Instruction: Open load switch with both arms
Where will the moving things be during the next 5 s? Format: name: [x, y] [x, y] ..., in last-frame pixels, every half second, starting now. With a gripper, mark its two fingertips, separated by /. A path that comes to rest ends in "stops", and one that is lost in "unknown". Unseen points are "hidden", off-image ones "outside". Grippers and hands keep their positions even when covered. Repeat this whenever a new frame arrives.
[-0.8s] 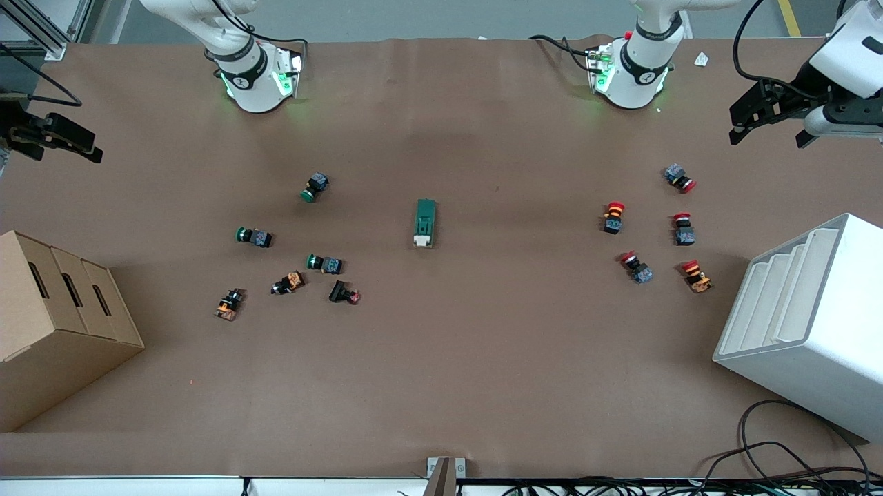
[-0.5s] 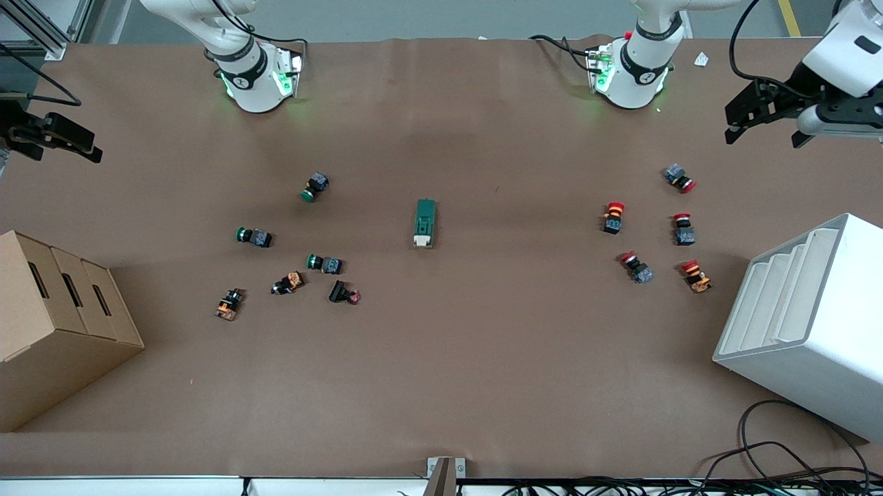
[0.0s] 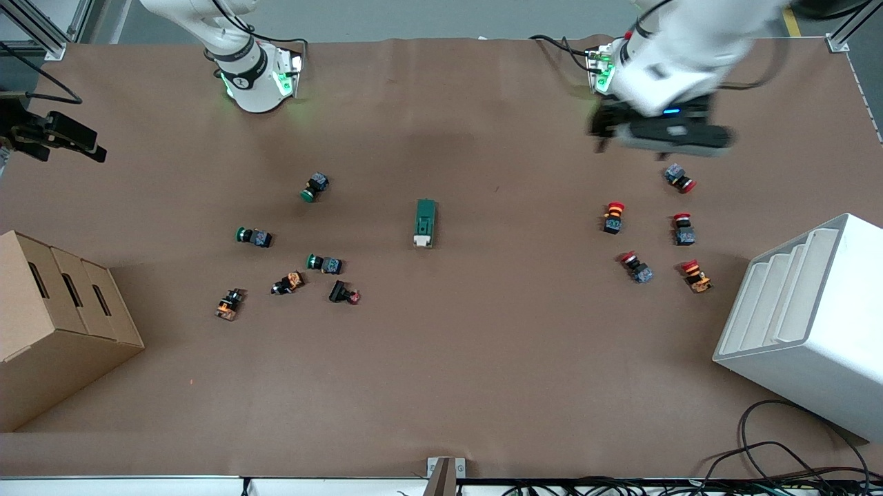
robot's left gripper: [602, 149]/[658, 156] [472, 158]/[516, 156] [425, 173]/[463, 168] [408, 183]/[442, 183] [412, 197]/[446, 200] stops
robot's right gripper: [51, 157]/[106, 157] [50, 157]/[105, 157] [41, 153]/[98, 154] [75, 207]/[127, 209] [201, 226]/[243, 247] [350, 236]/[368, 272] [398, 230]/[408, 264] [408, 210]/[420, 243] [414, 184]/[427, 218] [410, 174]/[423, 206] [370, 191]/[393, 219]

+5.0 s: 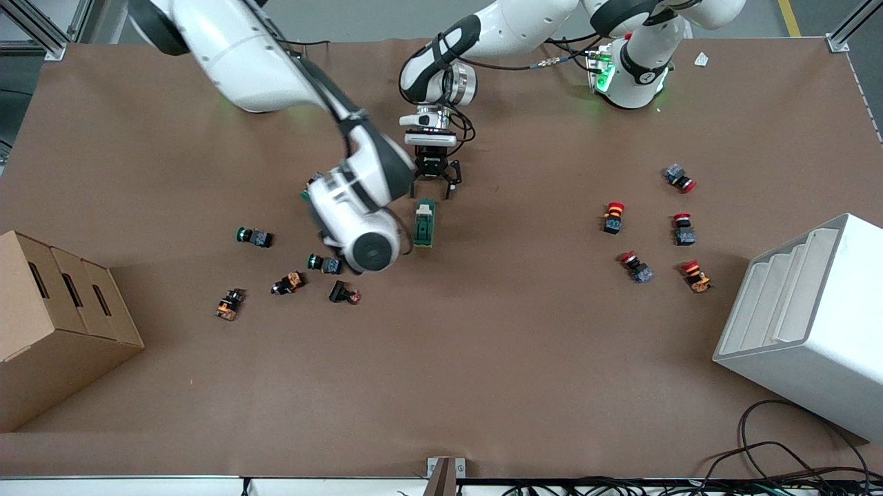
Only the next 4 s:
robot's left gripper: [413, 199]/[446, 201] [412, 203]/[445, 201] [387, 191]/[425, 181] [455, 209]/[503, 196] [582, 225]/[639, 217] [699, 174]/[761, 175] [729, 155]/[791, 156] [731, 159]/[791, 162] [733, 164]/[794, 167]
robot's right gripper: [359, 197]/[384, 224] [205, 240]/[249, 252] [95, 243]/[145, 244] [56, 242]/[108, 243] [82, 237]/[135, 234] [67, 224]/[120, 222] [57, 215]/[112, 214] [52, 198]/[108, 197] [34, 164]/[91, 165]

